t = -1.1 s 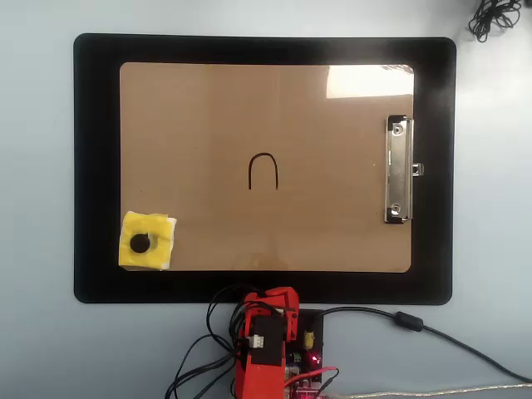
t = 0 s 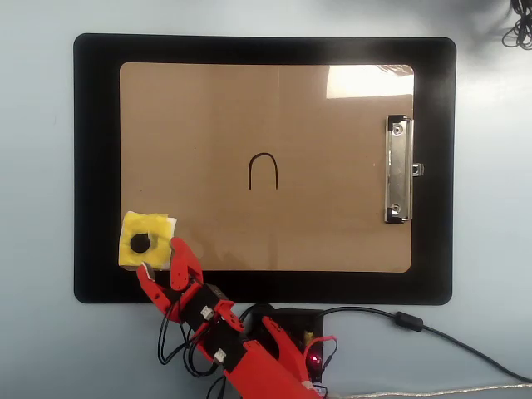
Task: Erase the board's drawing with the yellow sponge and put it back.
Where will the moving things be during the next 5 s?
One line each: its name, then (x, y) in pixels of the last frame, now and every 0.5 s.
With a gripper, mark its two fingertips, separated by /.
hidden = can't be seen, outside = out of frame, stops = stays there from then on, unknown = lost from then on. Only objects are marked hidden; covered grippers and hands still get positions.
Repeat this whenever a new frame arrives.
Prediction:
yellow sponge with black knob: (147, 241) (147, 241) (146, 240) (161, 241) (228, 227) (273, 203) (274, 203) (266, 211) (258, 219) (259, 207) (263, 190)
red robot gripper: (142, 264)/(175, 239) (134, 253)/(165, 226) (127, 245)/(153, 220) (142, 238)/(160, 223) (214, 217)/(239, 212) (261, 188)/(286, 189) (263, 187)/(285, 188) (256, 194)/(275, 194) (248, 200)/(265, 199) (251, 188)/(267, 187) (255, 170)/(272, 170)

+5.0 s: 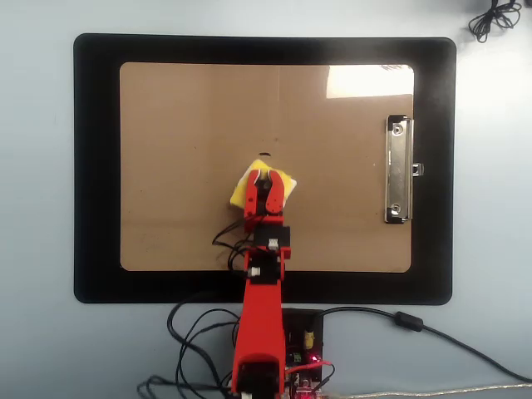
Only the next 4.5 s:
yellow sponge with black knob: (263, 190) (271, 172) (277, 171) (275, 211) (245, 187) (129, 242) (133, 249) (140, 248) stops
red robot gripper: (255, 170)/(272, 170) (264, 153)/(281, 154) (272, 151)/(288, 153) (270, 191)/(286, 194) (236, 167)/(252, 166) (106, 228)/(121, 217) (109, 235)/(124, 224) (112, 233)/(139, 214) (156, 244)/(202, 231) (259, 297)/(271, 294)

